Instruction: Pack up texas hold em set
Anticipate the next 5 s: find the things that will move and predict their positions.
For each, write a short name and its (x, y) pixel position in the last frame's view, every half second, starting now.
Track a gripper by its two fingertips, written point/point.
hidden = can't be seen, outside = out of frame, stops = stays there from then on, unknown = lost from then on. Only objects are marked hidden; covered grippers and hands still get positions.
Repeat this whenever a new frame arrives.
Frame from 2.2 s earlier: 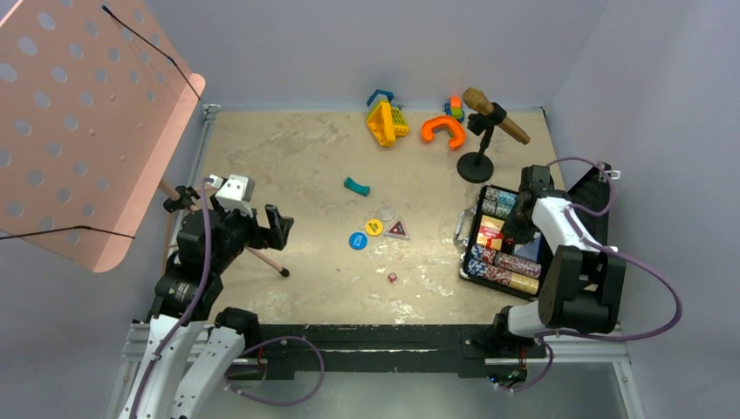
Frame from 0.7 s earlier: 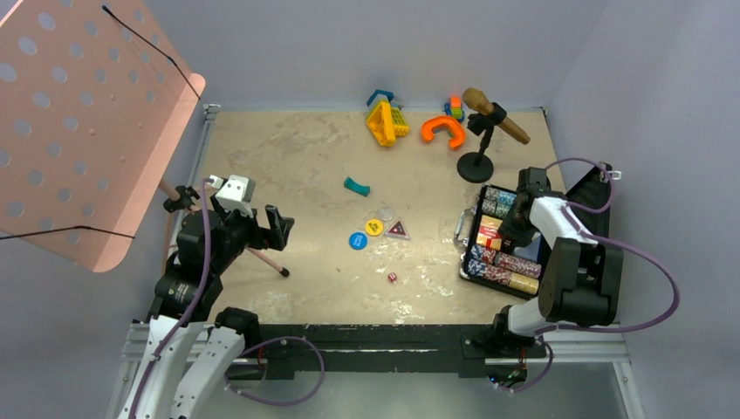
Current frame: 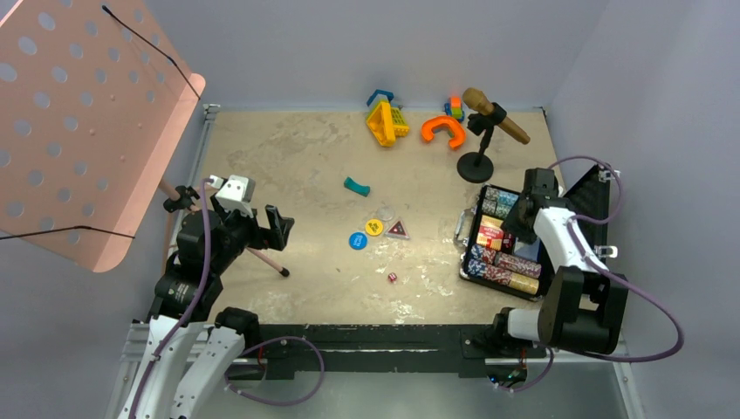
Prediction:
robot's right gripper: (507, 232)/(518, 238) (509, 241)/(510, 241) (509, 238)/(514, 241) (486, 213)/(495, 216) (410, 241)/(416, 238) (388, 271)/(395, 265) (387, 276)/(394, 269) (388, 277)/(396, 270) (388, 279)/(395, 273) (389, 279)/(395, 274) (393, 273)/(393, 272)

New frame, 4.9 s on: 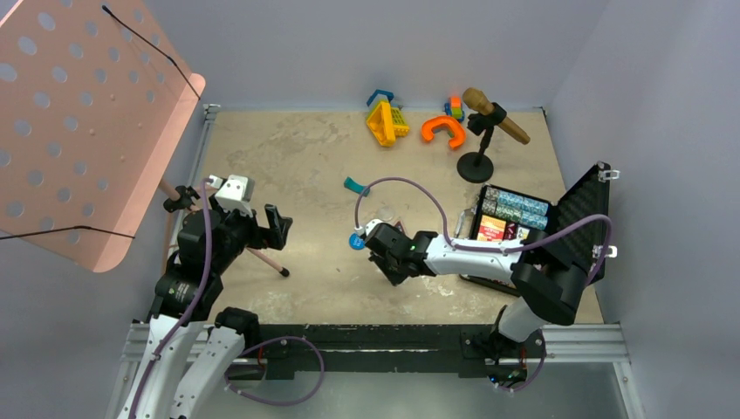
robot's right gripper: (392, 275)/(393, 275) (433, 228)/(435, 228) (499, 236)/(501, 237) (508, 243)/(510, 244) (510, 238)/(512, 239) (509, 241)/(511, 242) (511, 243)/(513, 244) (511, 246)/(513, 247) (507, 246)/(509, 247) (503, 244)/(512, 248) (503, 238)/(514, 243)

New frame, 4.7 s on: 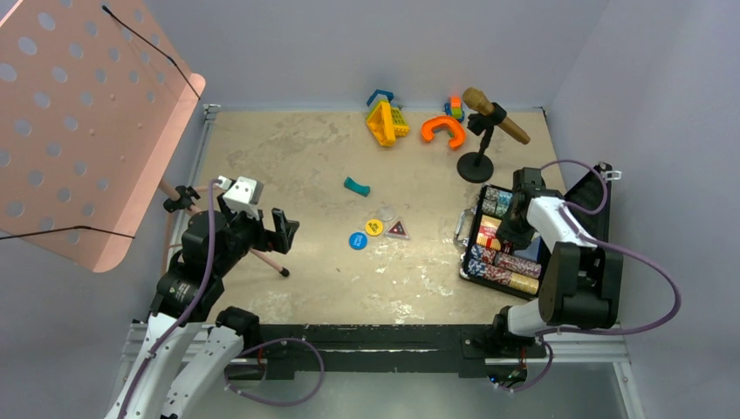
robot's right gripper: (503, 243)/(513, 248) (501, 230)/(511, 235) (436, 211)/(445, 211) (385, 215)/(396, 212) (370, 214)/(393, 206) (375, 214)/(395, 207) stops

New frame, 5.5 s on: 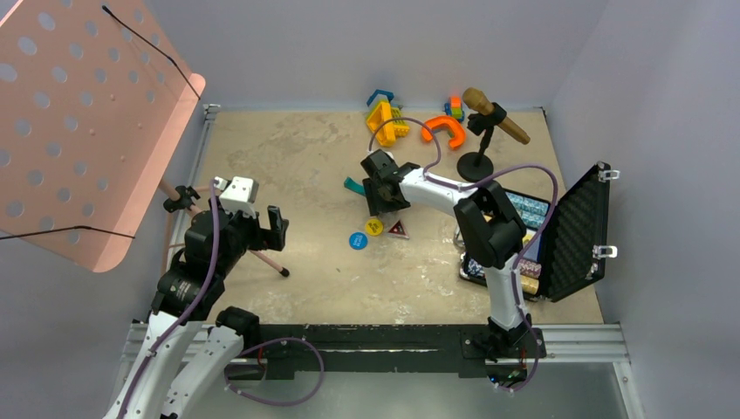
clear round dealer button: (386, 216) (390, 215) (394, 212) hidden (496, 230) (494, 228) (493, 227) (493, 228) hidden hidden hidden
robot's right gripper: (378, 213)/(397, 208) (380, 212)/(394, 209) (385, 206)/(400, 203) (453, 218)/(469, 219) (487, 227)/(503, 231) (484, 222)/(500, 226) (482, 218)/(503, 224) (476, 197)/(494, 201) (402, 215)/(422, 210) (386, 229)/(411, 215) (381, 234)/(403, 216)

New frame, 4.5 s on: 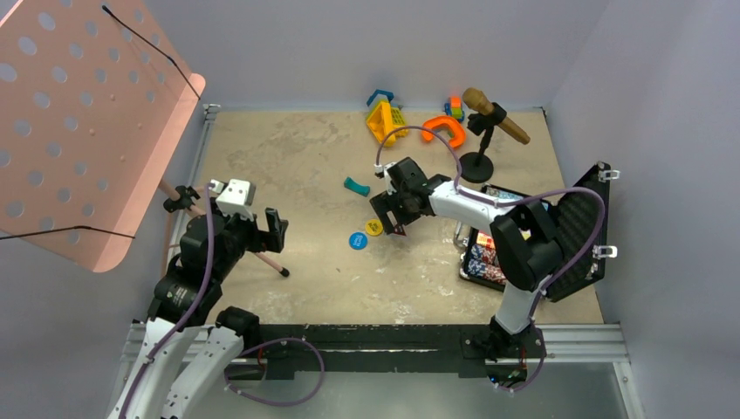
triangular all-in marker: (398, 230) (398, 230) (398, 230) (398, 230) (398, 230) (445, 217) (505, 214) (525, 225) (528, 234) (528, 240) (528, 241)
robot's right gripper: (386, 229)/(410, 215) (381, 234)/(403, 216) (381, 233)/(400, 217) (383, 233)/(401, 217) (384, 232)/(401, 218) (407, 201)/(429, 191) (500, 202)/(525, 206) (518, 213)/(543, 221) (518, 224)/(544, 231) (517, 228)/(546, 236) (512, 222)/(541, 229)

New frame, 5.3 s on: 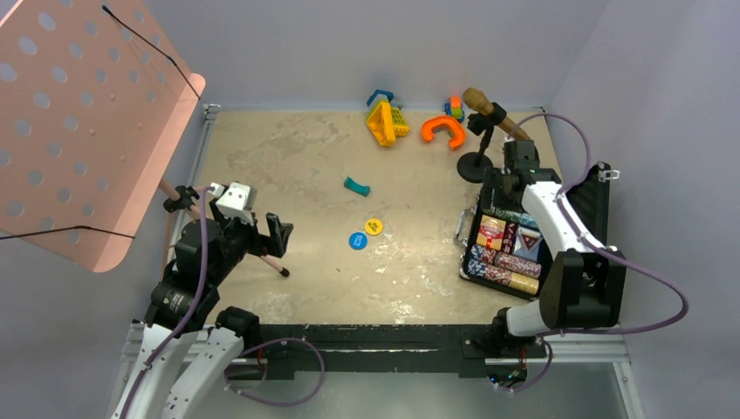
yellow round blind button: (373, 227) (373, 227) (373, 227) (373, 227) (373, 227) (373, 227) (373, 228) (373, 228) (375, 229) (427, 221) (508, 222)
robot's right gripper: (488, 207)/(515, 209) (409, 205)/(433, 199) (366, 221)/(388, 213) (364, 226)/(385, 218) (364, 228)/(384, 220) (364, 230)/(382, 223) (364, 230)/(381, 223) (365, 230)/(380, 224) (365, 228)/(379, 223) (427, 220)/(443, 218) (502, 218)/(519, 223)

